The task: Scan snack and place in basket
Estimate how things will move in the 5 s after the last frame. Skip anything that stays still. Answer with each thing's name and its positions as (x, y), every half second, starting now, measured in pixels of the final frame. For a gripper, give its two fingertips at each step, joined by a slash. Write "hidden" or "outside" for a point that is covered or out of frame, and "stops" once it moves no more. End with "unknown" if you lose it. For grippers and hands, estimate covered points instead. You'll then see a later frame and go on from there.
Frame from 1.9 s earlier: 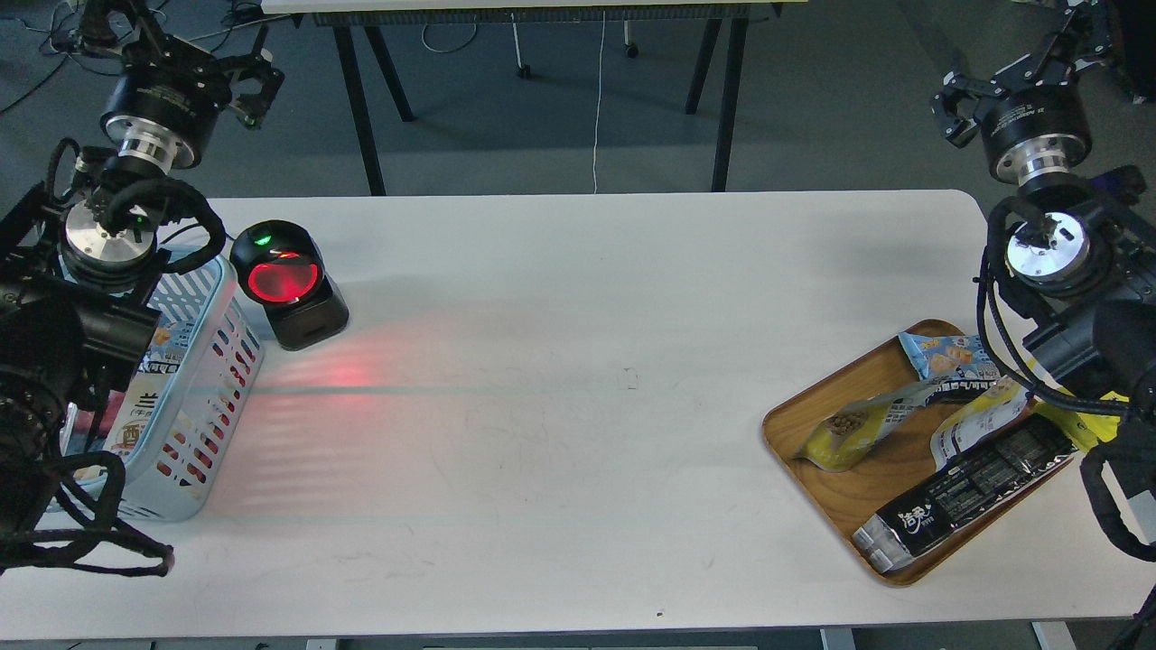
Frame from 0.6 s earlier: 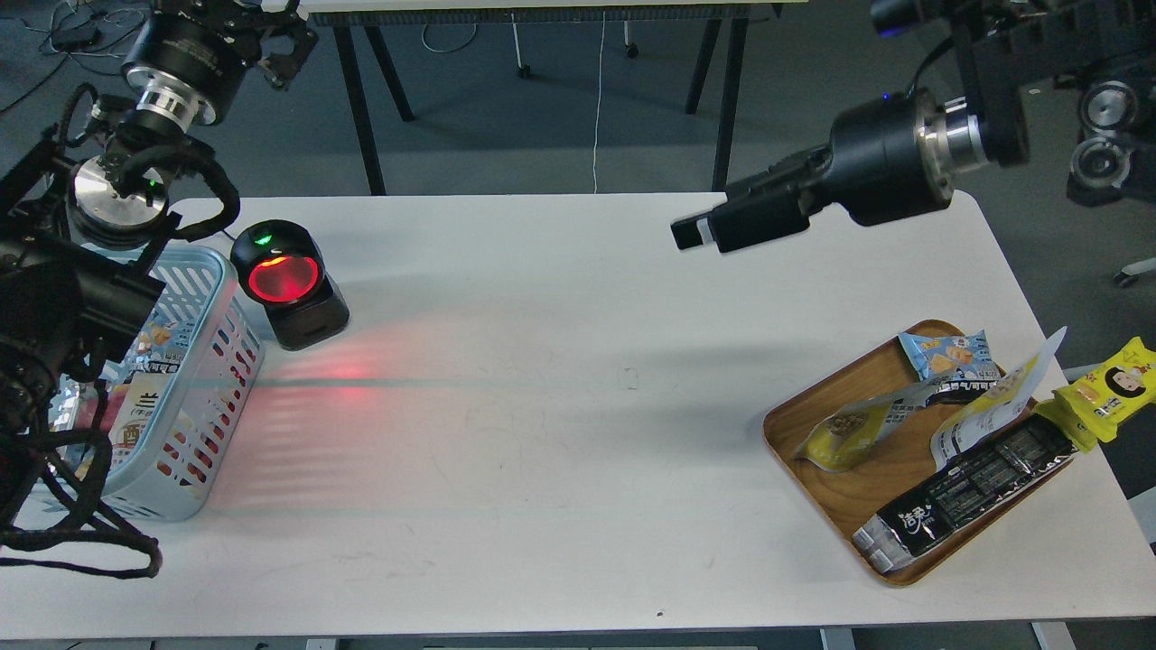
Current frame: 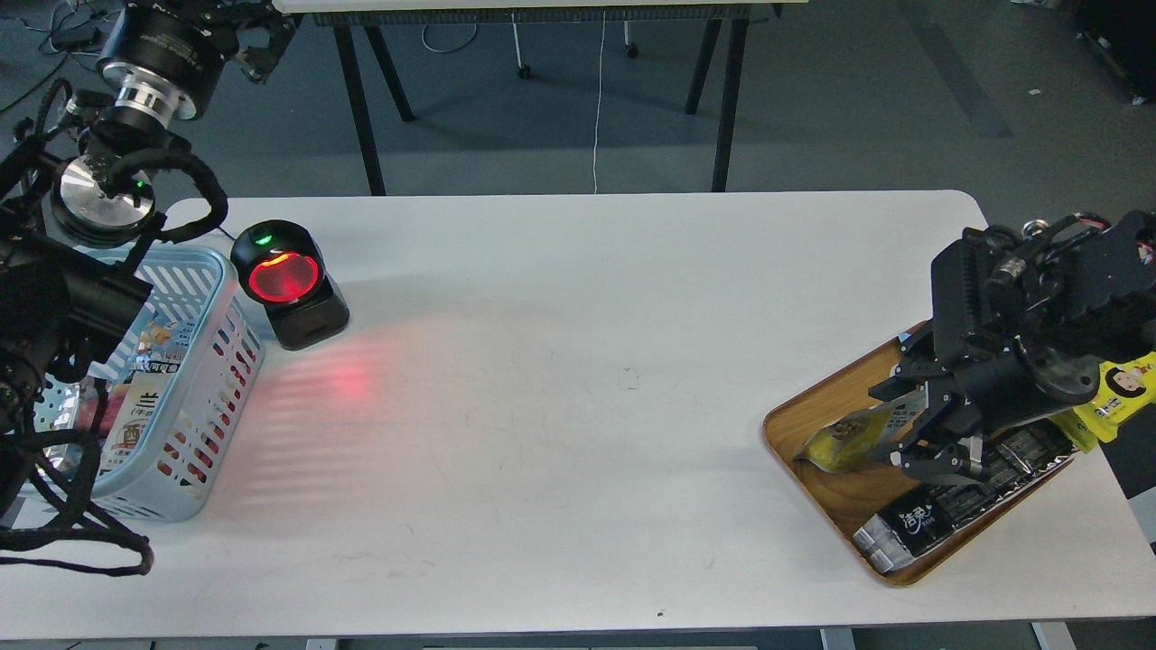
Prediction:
yellow and white snack pouch: (865, 426) (862, 433) (847, 411) (746, 334) (608, 318) (538, 358) (531, 387) (541, 397) stops
robot's left gripper: outside outside outside outside outside outside outside outside outside outside outside/(463, 3)
robot's right gripper: (876, 457)/(877, 399) (877, 434)/(879, 392) (868, 403)/(868, 403) (787, 314)/(787, 314) (619, 300)/(619, 300) (553, 322)/(553, 322) (546, 374)/(546, 373) (551, 389)/(550, 361) (514, 315)/(527, 235) (681, 118)/(726, 115) outside/(924, 16)

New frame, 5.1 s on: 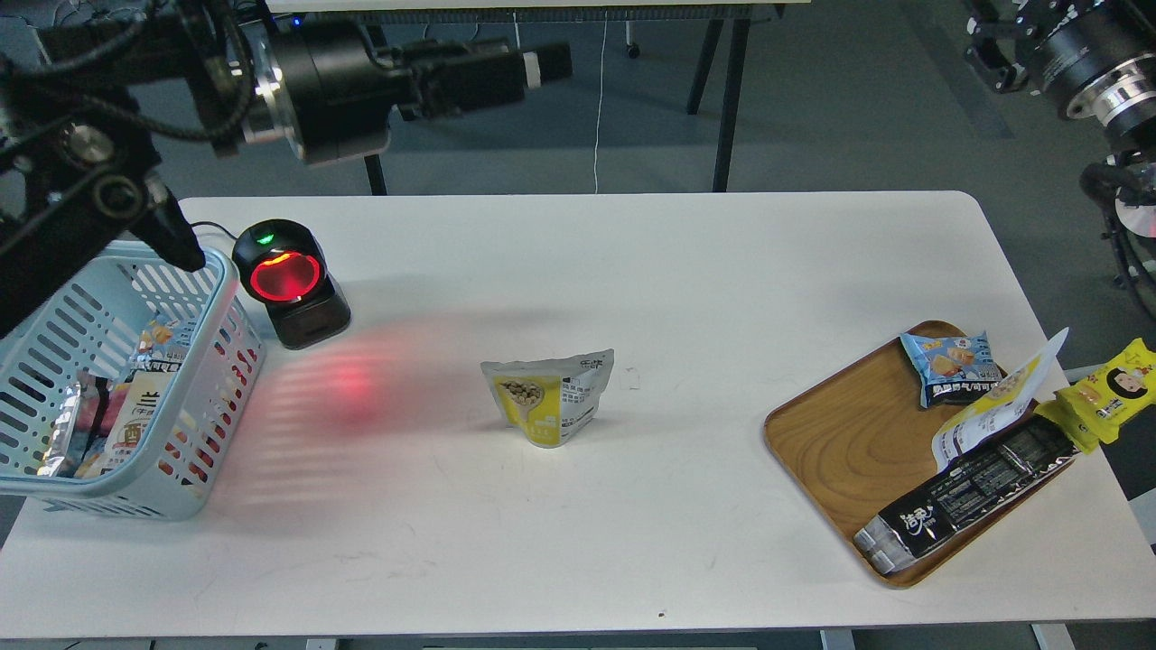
yellow and white snack pouch: (546, 395) (546, 395) (549, 395) (520, 356) (370, 309) (367, 315) (365, 321) (392, 325) (388, 250) (367, 300) (358, 303)
robot's left gripper: (561, 78)/(506, 73) (581, 371)/(550, 305) (543, 369)/(541, 364) (511, 342)/(511, 342) (350, 289)/(350, 289) (331, 289)/(331, 289) (341, 303)/(341, 303) (373, 304)/(373, 304) (364, 226)/(364, 226) (349, 278)/(349, 278) (358, 305)/(358, 305)
robot's right gripper: outside outside/(965, 25) outside/(962, 27) outside/(967, 26) outside/(964, 25) outside/(965, 19) outside/(966, 17) outside/(963, 15) outside/(971, 8) stops

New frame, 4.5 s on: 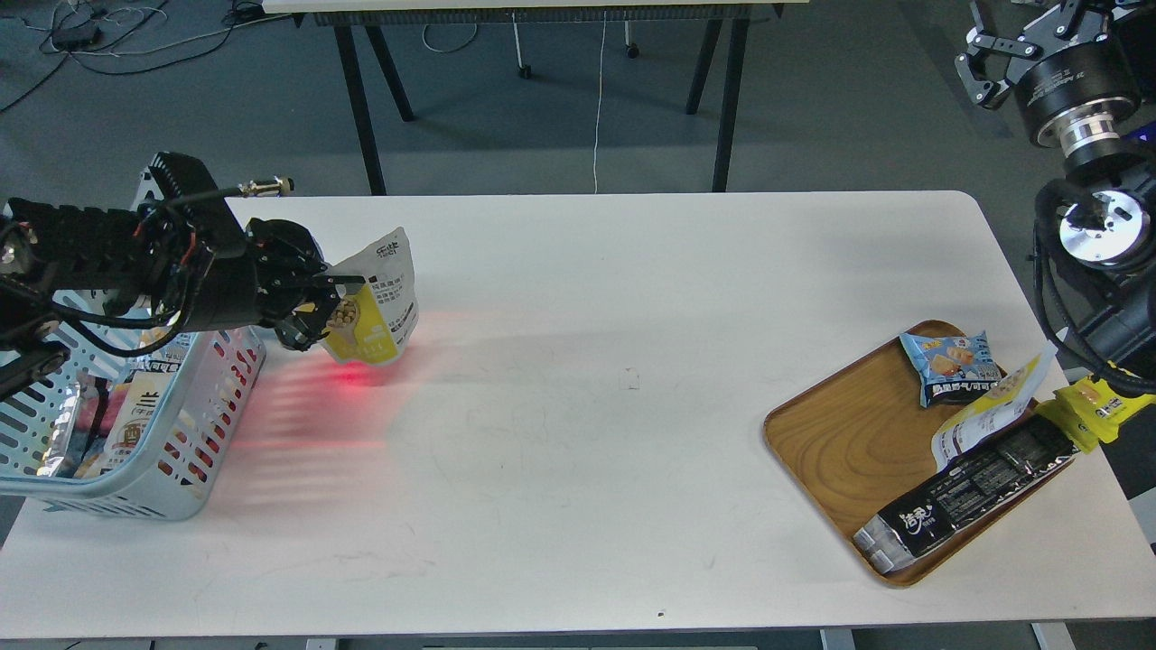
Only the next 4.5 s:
yellow and white snack pouch: (367, 302) (357, 303) (348, 304) (278, 254) (83, 193) (94, 258) (123, 318) stops
robot's left gripper: (349, 279)/(349, 279) (358, 306)/(358, 306) (349, 308)/(349, 308) (258, 214)/(257, 213) (9, 171)/(8, 171) (52, 232)/(35, 223) (128, 181)/(50, 158) outside outside unknown
robot's right gripper: outside/(979, 5) outside/(973, 6) outside/(974, 6) outside/(973, 7) outside/(957, 15) outside/(960, 11) outside/(963, 9) outside outside unknown

